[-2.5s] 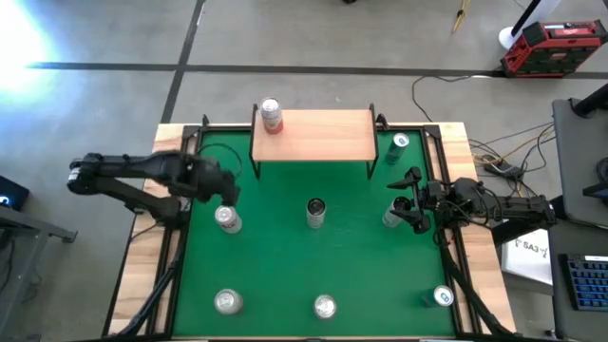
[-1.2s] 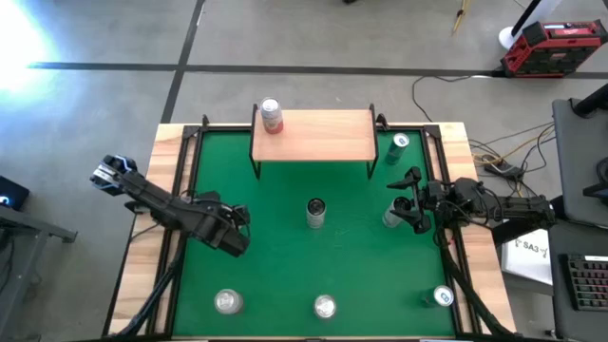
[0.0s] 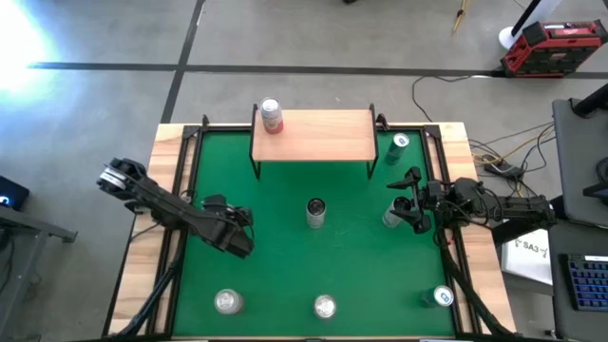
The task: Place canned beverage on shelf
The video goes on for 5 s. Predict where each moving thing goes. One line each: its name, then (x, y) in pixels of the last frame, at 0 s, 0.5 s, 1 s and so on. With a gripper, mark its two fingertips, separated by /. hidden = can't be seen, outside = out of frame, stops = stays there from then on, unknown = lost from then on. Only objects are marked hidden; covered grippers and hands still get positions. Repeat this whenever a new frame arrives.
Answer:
silver Diet Coke can: hidden hidden (260, 202) (268, 173) (273, 152) (277, 144) (278, 142) (278, 142) (278, 142) (280, 141) (286, 141)
robot's left gripper: (222, 215)/(239, 212) (240, 213)/(257, 214) (255, 195)/(271, 201) (265, 160)/(282, 166) (268, 140)/(284, 146) (273, 133)/(289, 138) (273, 131)/(292, 137) (269, 134)/(292, 140) (270, 139)/(293, 142) (272, 141)/(291, 143) (280, 139)/(297, 142)

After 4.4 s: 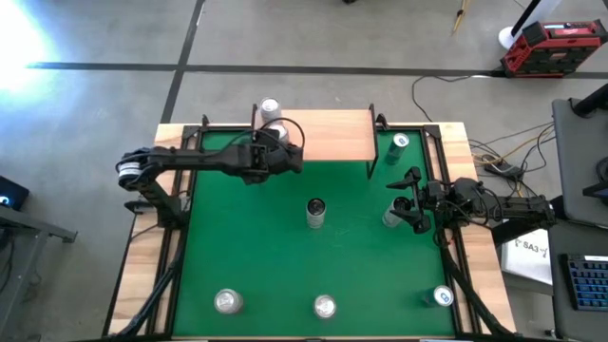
silver Diet Coke can: (278, 142) (285, 141) (295, 135) (300, 125) (302, 116) stops
robot's left gripper: (271, 140)/(291, 143) (277, 140)/(294, 143) (290, 135)/(307, 139) (292, 124)/(309, 126) (294, 116)/(312, 117) (290, 114)/(307, 113) (291, 115)/(309, 114) (291, 120)/(313, 120) (283, 149)/(307, 151) (267, 205)/(291, 210) (237, 262)/(262, 261)

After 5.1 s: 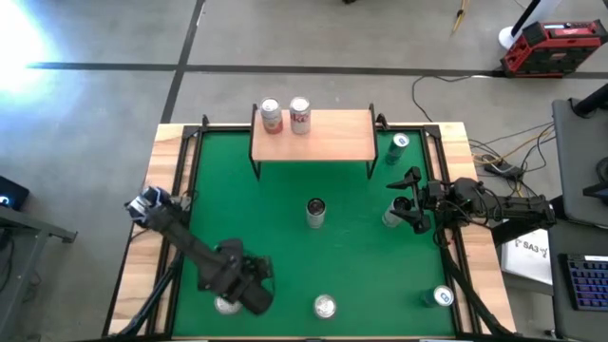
silver can with red band: (228, 302) hidden hidden hidden hidden hidden hidden (281, 222) (282, 209) stops
robot's left gripper: (229, 273)/(255, 269) (211, 310)/(235, 293) (215, 310)/(235, 291) (219, 317)/(239, 299) (220, 314)/(236, 300) (239, 270)/(258, 270) (268, 230)/(284, 240) (273, 215)/(288, 224) (274, 204)/(290, 211) (274, 204)/(293, 208) (271, 213)/(292, 204)

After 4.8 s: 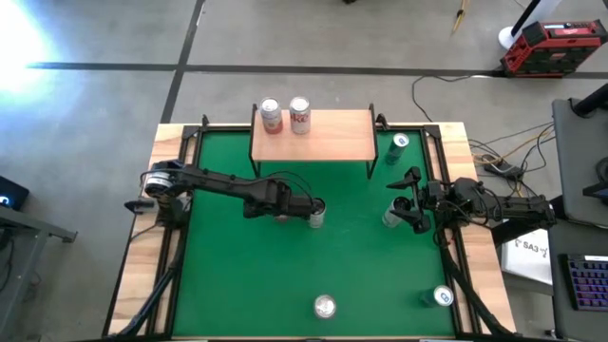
silver can with red band: (282, 209) (282, 209) (282, 208) (281, 207) (281, 198) (279, 183) (275, 162) (271, 143) stops
robot's left gripper: (271, 206)/(291, 203) (274, 218)/(292, 201) (274, 214)/(292, 197) (273, 213)/(289, 199) (277, 205)/(293, 198) (276, 180)/(295, 176) (269, 154)/(289, 153) (263, 141)/(282, 141) (261, 138)/(280, 137) (262, 138)/(281, 137) (256, 140)/(281, 140)

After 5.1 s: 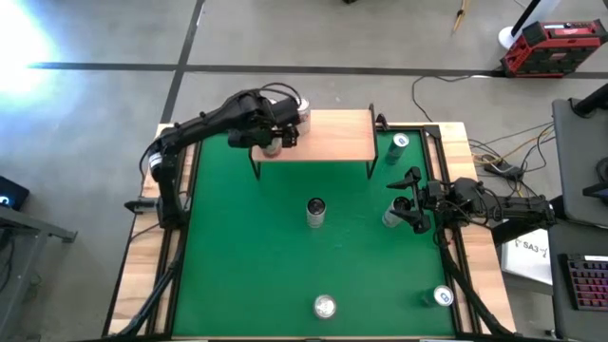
white can with black lid: (315, 213) (315, 213) hidden hidden hidden hidden (316, 188) (318, 177) (320, 159) (322, 143) (323, 137)
robot's left gripper: (258, 144)/(283, 144) (269, 177)/(296, 180) (293, 205)/(318, 213) (308, 207)/(333, 217) (304, 206)/(328, 211) (311, 203)/(326, 207) (317, 197)/(332, 203) (319, 170)/(334, 179) (324, 141)/(337, 153) (322, 123)/(334, 135) (322, 114)/(334, 126)

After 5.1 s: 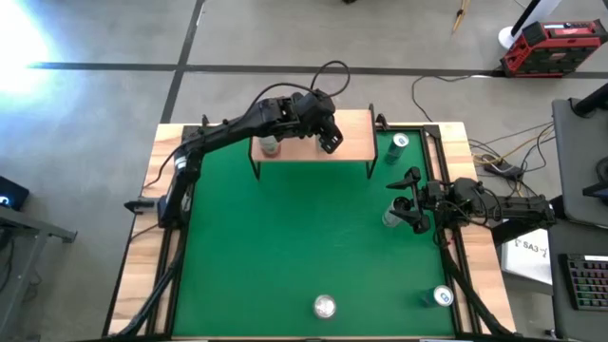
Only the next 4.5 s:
white can with black lid: (323, 136) (323, 136) (323, 136) (323, 136) (323, 136) (325, 132) (326, 125) (326, 116) stops
robot's left gripper: (322, 114)/(333, 125) (321, 114)/(334, 126) (320, 113)/(335, 126) (317, 122)/(339, 132) (318, 125)/(336, 135) (321, 123)/(335, 128) (321, 110)/(337, 116) (320, 106)/(336, 111) stops

